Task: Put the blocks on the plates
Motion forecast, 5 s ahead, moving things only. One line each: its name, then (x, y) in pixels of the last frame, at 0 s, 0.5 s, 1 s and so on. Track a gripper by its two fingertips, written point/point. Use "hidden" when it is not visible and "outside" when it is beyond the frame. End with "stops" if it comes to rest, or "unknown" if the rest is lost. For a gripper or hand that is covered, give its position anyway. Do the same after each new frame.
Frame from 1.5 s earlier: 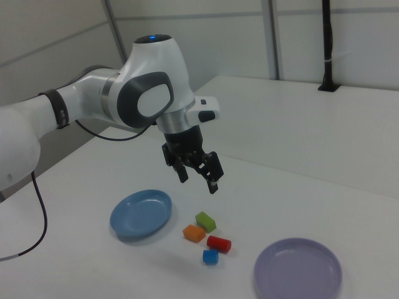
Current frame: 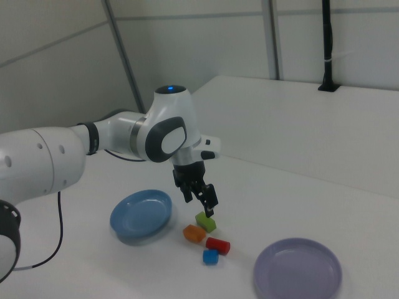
green block: (206, 222) (207, 223) (208, 225) (204, 217) (197, 203) (180, 200) (155, 206) (152, 210) (154, 214) stops
gripper: (210, 215)/(191, 202) (217, 231)/(200, 219) (217, 232)/(199, 221) (217, 231)/(203, 222) (217, 216)/(204, 208) (175, 199)/(161, 193) (159, 209)/(145, 206) (161, 210)/(141, 207) (187, 217)/(168, 211) (201, 228)/(181, 221) (200, 237)/(181, 230)

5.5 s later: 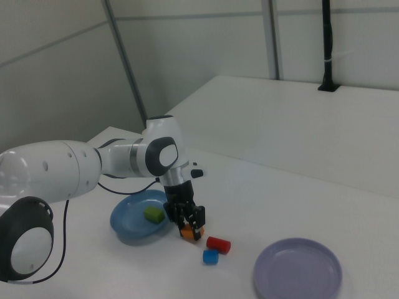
orange block: (192, 232) (167, 221) (142, 209) (138, 215) (141, 225) stops
red cylinder: (219, 245) (219, 245) (219, 245) (219, 245) (219, 245) (219, 245) (219, 245) (219, 245) (219, 245) (218, 245) (241, 236)
gripper: (198, 239)/(185, 235) (191, 222)/(179, 219) (150, 209)/(137, 208) (141, 220)/(129, 219) (144, 220)/(129, 221) (177, 218)/(155, 215) (223, 235)/(199, 225) (227, 246)/(203, 235) (228, 253)/(203, 242) (225, 253)/(207, 246) (229, 238)/(211, 231)

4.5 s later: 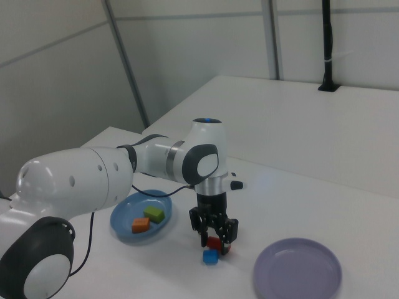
red cylinder: (218, 245) (241, 236) (264, 228) (293, 250) (323, 280) stops
blue cube: (211, 257) (211, 257) (211, 257) (211, 257) (211, 257) (211, 257) (211, 257) (211, 257) (211, 257) (214, 251) (220, 242)
gripper: (225, 253)/(207, 246) (229, 238)/(211, 231) (264, 233)/(245, 225) (299, 270)/(285, 263) (304, 271)/(285, 263) (287, 245)/(256, 235) (238, 244)/(204, 242) (229, 249)/(196, 249) (223, 253)/(192, 253) (224, 260)/(194, 261) (217, 264)/(203, 264)

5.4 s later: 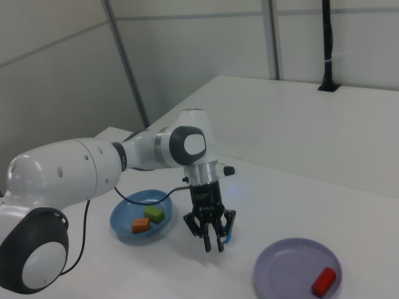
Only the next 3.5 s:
blue cube: (224, 234) (224, 234) (224, 234) (225, 234) (228, 234) (253, 246) (279, 258) (299, 267)
gripper: (222, 250)/(210, 251) (234, 236)/(215, 236) (241, 232)/(212, 232) (235, 237)/(219, 237) (234, 236)/(222, 236) (262, 234)/(250, 232) (303, 272)/(287, 268) (314, 255)/(281, 247)

